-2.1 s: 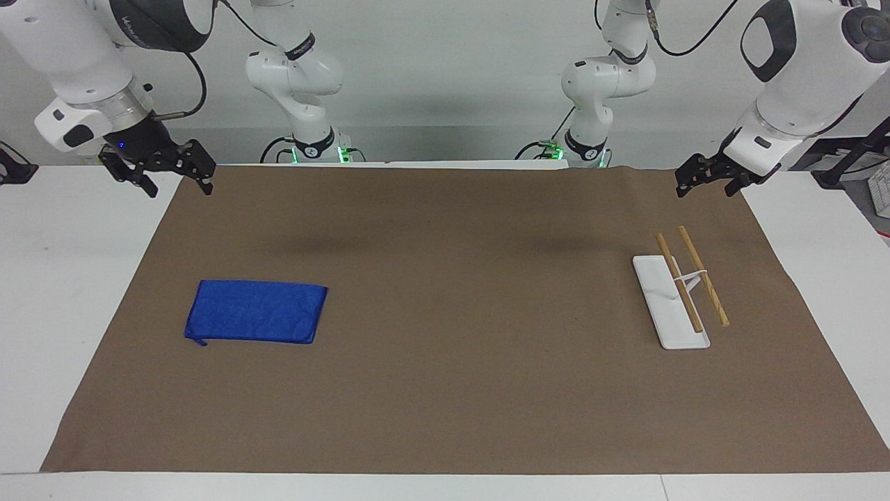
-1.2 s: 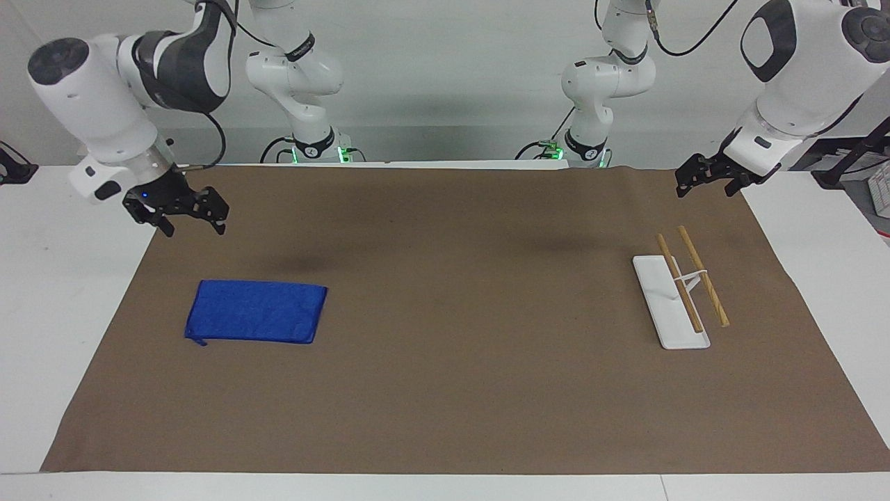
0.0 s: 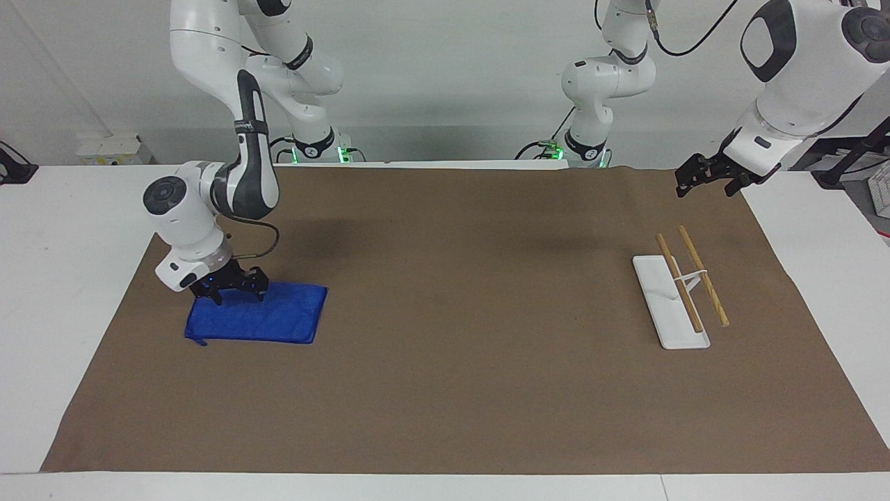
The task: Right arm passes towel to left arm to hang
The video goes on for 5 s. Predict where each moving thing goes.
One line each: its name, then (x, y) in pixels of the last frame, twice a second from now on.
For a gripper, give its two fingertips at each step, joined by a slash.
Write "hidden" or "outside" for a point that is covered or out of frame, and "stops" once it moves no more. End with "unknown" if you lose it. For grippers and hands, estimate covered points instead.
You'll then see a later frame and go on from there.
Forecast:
blue towel: (256, 312) (255, 312) (255, 312) (256, 309) (296, 286) (402, 242) (511, 220) (545, 210) (570, 201) stops
robot's left gripper: (682, 194)/(727, 192) (682, 194)/(727, 192) (682, 194)/(727, 192) (682, 194)/(727, 192) (682, 194)/(727, 192) (682, 193)/(727, 192) (674, 205)/(702, 191) (652, 240)/(646, 210) (622, 233)/(611, 200) (600, 226)/(592, 195) (594, 220)/(592, 213)
robot's right gripper: (221, 302)/(259, 298) (221, 311)/(258, 307) (229, 313)/(252, 310) (240, 307)/(242, 306) (278, 272)/(279, 273) (390, 231)/(391, 232) (506, 205)/(508, 206) (534, 201)/(535, 202) (557, 189)/(558, 189) stops

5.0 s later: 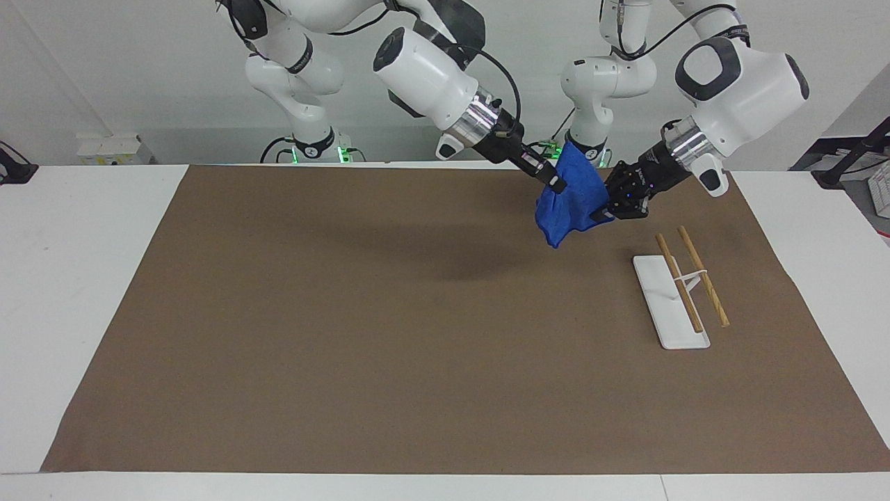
blue towel: (573, 199) (573, 198) (570, 200) (590, 234) (620, 259) (643, 264) (657, 270) (688, 274) (707, 278) stops
robot's left gripper: (595, 222)/(592, 212) (590, 216)/(590, 216) (591, 217)/(590, 216) (602, 226)/(602, 225) (644, 239)/(644, 239) (649, 247)/(650, 246) (680, 257)/(680, 257) (720, 264)/(720, 263) (756, 263)/(756, 263) (759, 267)/(759, 267) (754, 273)/(754, 272)
robot's right gripper: (561, 188)/(562, 188) (561, 188)/(562, 188) (559, 187)/(564, 189) (538, 186)/(565, 193) (439, 245)/(483, 238) (287, 242)/(333, 239) (176, 200)/(225, 199) (188, 200)/(240, 199) (188, 200)/(240, 199) (185, 199)/(238, 198) (183, 194)/(235, 193)

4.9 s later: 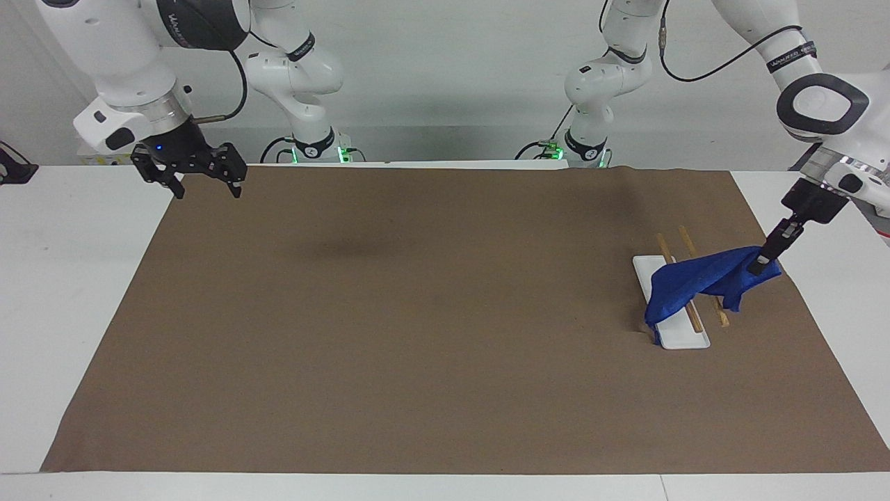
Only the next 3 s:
blue towel: (705, 281) (703, 281) (699, 282) (692, 284) stops
robot's left gripper: (755, 272)/(755, 272) (756, 269)/(756, 269) (751, 269)/(751, 269) (736, 270)/(737, 269) (742, 268)/(761, 260) (773, 234)/(804, 225) (714, 182)/(757, 177)

